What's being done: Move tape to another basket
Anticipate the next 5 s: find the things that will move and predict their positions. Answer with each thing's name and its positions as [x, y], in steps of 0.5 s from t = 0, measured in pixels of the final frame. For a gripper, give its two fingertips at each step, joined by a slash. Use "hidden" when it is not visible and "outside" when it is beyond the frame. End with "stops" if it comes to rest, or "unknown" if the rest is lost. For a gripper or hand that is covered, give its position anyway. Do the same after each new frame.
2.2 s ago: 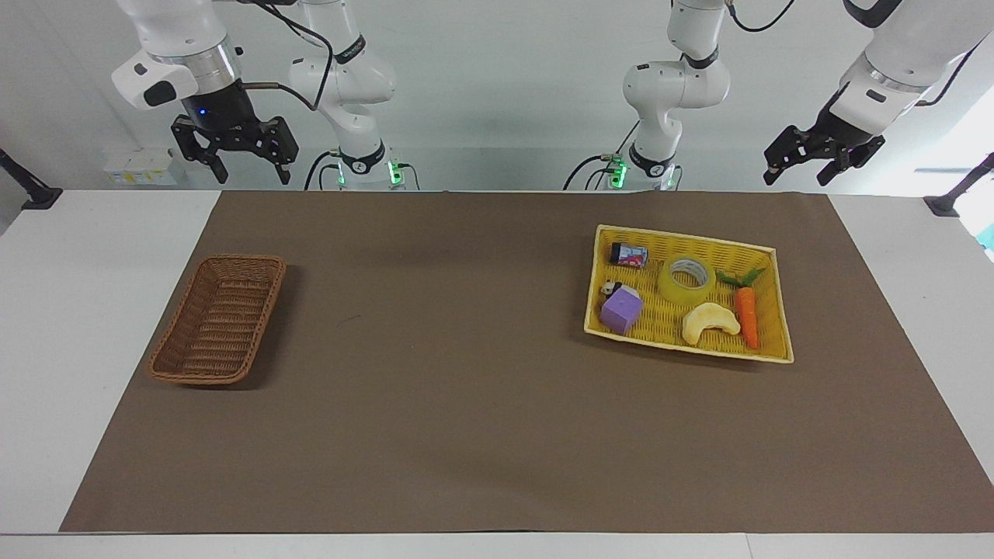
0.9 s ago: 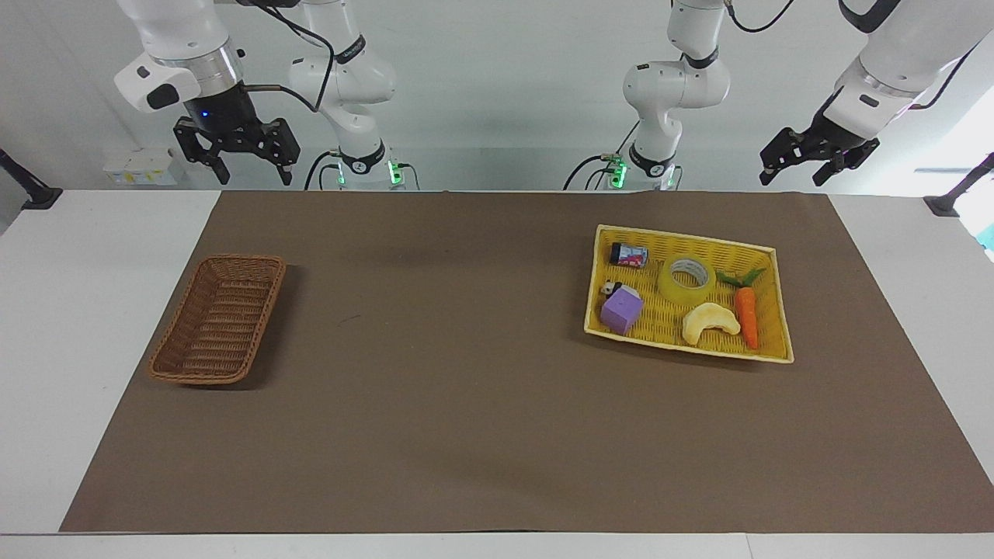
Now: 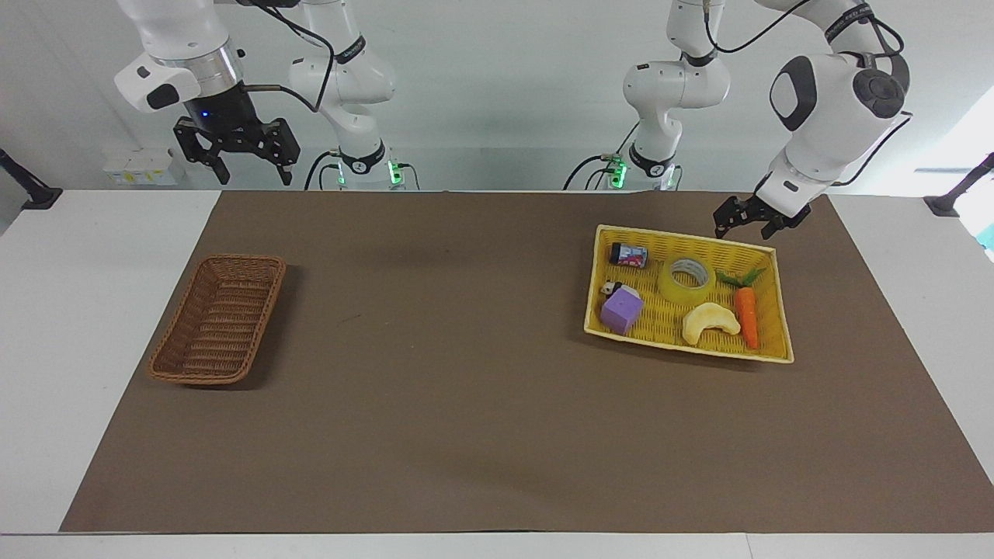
yellow tape roll: [686, 281] [686, 281] [686, 281] [688, 281] [698, 279] [682, 260] [580, 236] [506, 217] [461, 208] [456, 209] [444, 202]
robot's left gripper: [721, 235]/[763, 235] [697, 259]/[738, 260] [688, 276]/[724, 278] [705, 287]/[714, 288] [720, 282]/[729, 283] [684, 270]/[693, 272] [594, 253]/[603, 258] [502, 225]/[511, 229] [470, 223]/[478, 228] [457, 222]/[465, 227] [450, 206]/[479, 226]
robot's right gripper: [229, 180]/[287, 181] [229, 180]/[287, 181] [229, 180]/[287, 181] [229, 180]/[287, 181] [230, 180]/[287, 181] [291, 181]/[342, 168] [383, 200]/[428, 183] [435, 214]/[478, 196] [425, 209]/[465, 188] [434, 207]/[453, 197] [438, 204]/[438, 204]

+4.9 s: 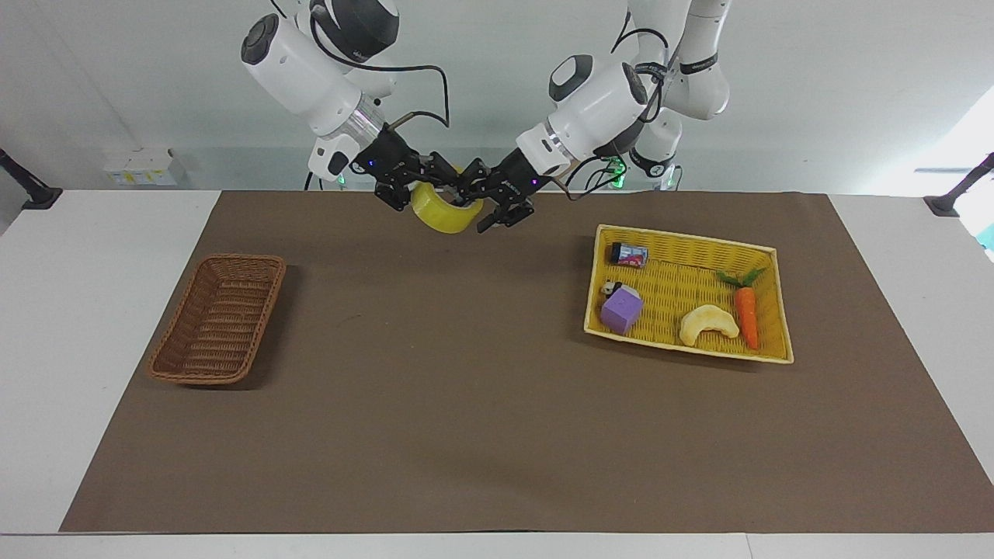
yellow tape roll: [447, 203] [433, 199] [381, 197] [309, 210] [234, 252] [222, 292] [226, 305] [226, 308] [220, 314] stops
robot's left gripper: [452, 212]/[475, 228] [444, 183]/[467, 205] [484, 189]/[500, 211] [515, 218]/[538, 239] [551, 243]/[577, 260] [611, 267]/[646, 279] [686, 262]/[730, 267] [759, 231]/[812, 232] [769, 188]/[821, 188] stops
robot's right gripper: [439, 205]/[440, 205] [426, 202]/[426, 202] [376, 203]/[376, 203] [280, 209]/[280, 209] [227, 263]/[227, 263] [223, 299]/[223, 299] [225, 310]/[227, 309] [212, 312]/[231, 307] [171, 315]/[204, 303] [163, 301]/[214, 290] [213, 269]/[267, 267]

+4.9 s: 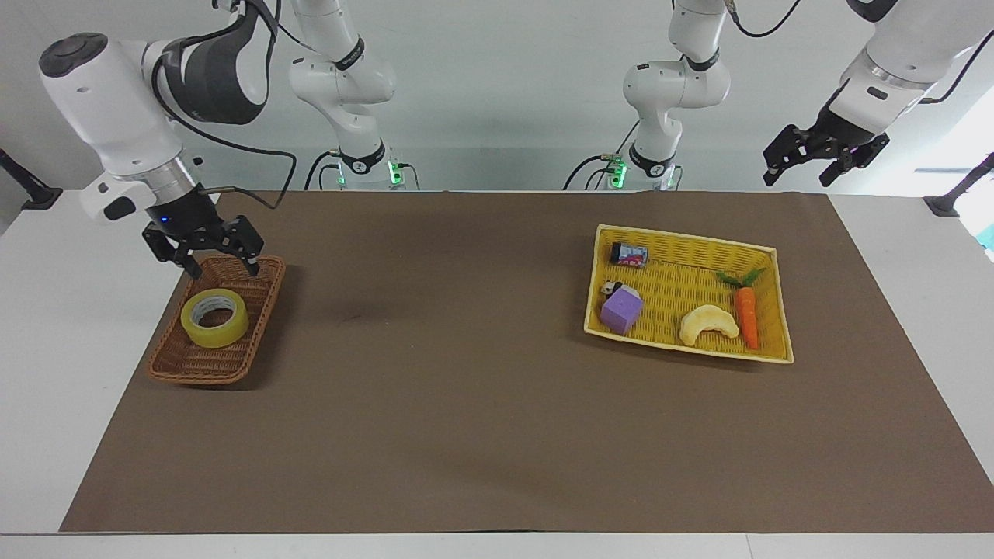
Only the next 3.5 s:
robot's right gripper: [200, 277]/[253, 274] [223, 222]/[276, 224] [211, 176]/[267, 178] stops

